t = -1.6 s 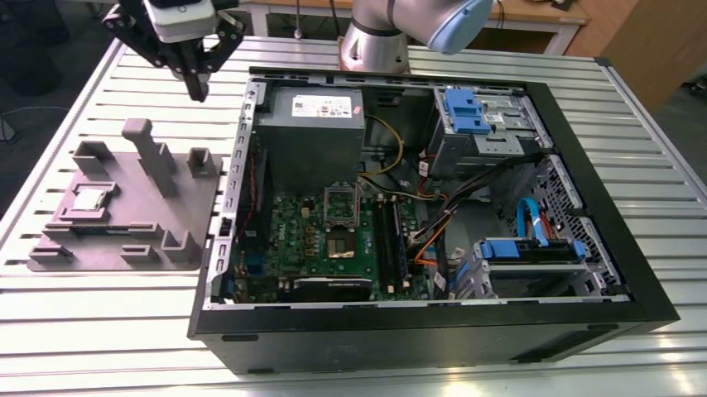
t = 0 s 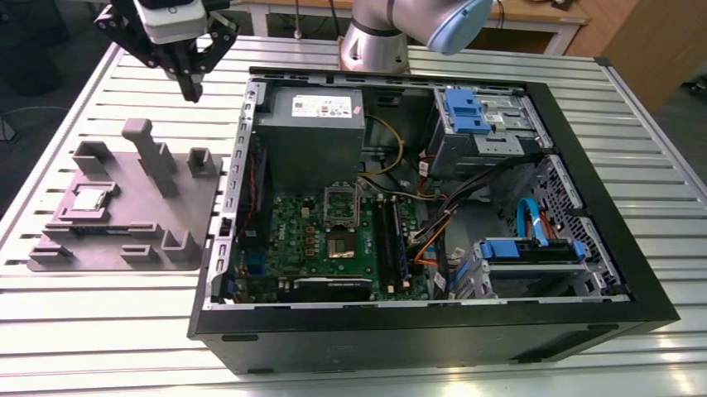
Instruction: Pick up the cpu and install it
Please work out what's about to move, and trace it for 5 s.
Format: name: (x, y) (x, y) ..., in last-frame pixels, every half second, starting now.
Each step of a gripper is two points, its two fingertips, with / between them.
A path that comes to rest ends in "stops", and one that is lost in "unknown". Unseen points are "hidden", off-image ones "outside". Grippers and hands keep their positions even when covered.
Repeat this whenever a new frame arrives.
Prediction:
gripper: (197, 104)/(196, 104) (196, 104)/(195, 104) (195, 104)/(195, 104) (194, 104)/(194, 104) (193, 104)/(193, 104) (191, 104)/(191, 104) (188, 104)/(188, 104) (183, 104)/(183, 104) (179, 105)/(178, 104) (174, 105)/(174, 105) (171, 105)/(171, 105)

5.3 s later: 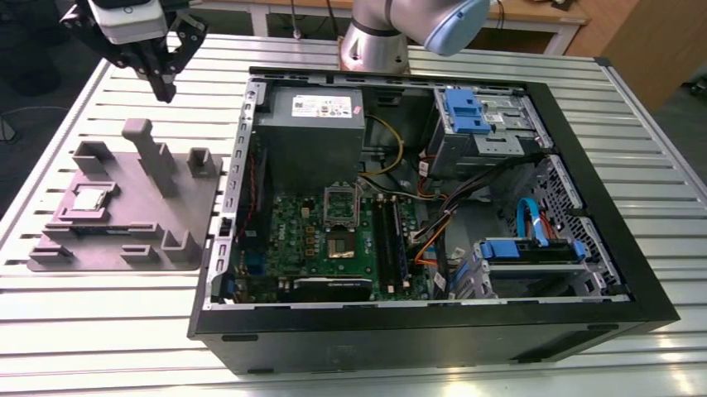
gripper: (170, 105)/(170, 105) (168, 105)/(168, 105) (165, 105)/(165, 105) (163, 105)/(163, 105) (160, 106)/(160, 106) (158, 106)/(157, 106) (156, 106)/(156, 106) (154, 106)/(153, 106) stops

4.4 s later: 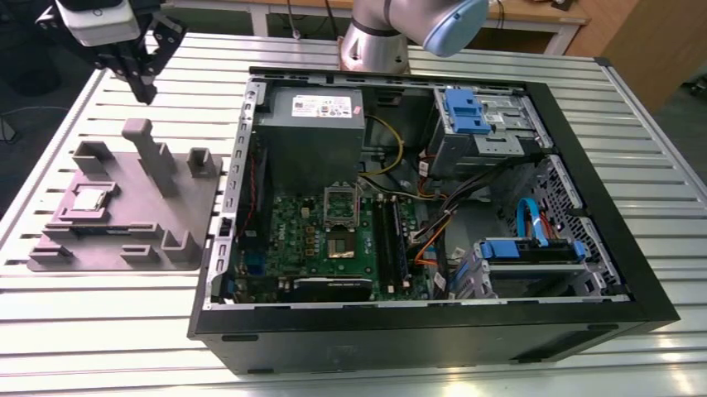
gripper: (151, 107)/(150, 107) (149, 107)/(149, 107) (147, 107)/(147, 107) (144, 107)/(143, 107) (140, 107)/(140, 107) (137, 108)/(137, 108) (129, 108)/(129, 108) (114, 109)/(114, 109) (100, 109)/(99, 109) (90, 111)/(90, 111) (82, 114)/(82, 114)

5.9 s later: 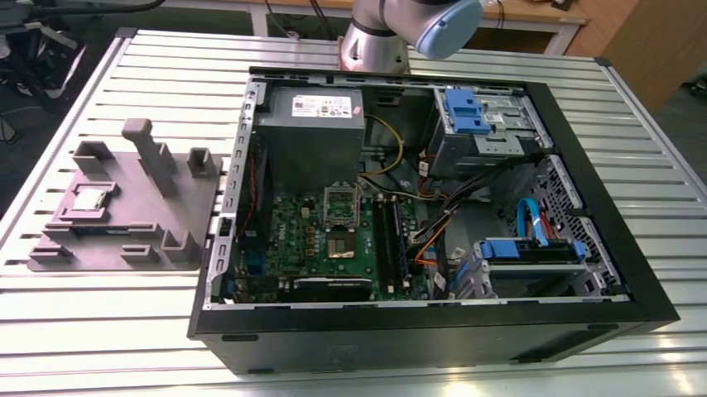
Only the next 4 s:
gripper: (65, 121)/(65, 121) (52, 124)/(52, 124) (44, 126)/(44, 126) (43, 126)/(43, 126) (43, 126)/(43, 126) (44, 126)/(43, 126) (52, 126)/(35, 125) (59, 126)/(26, 124) (66, 125)/(16, 122)

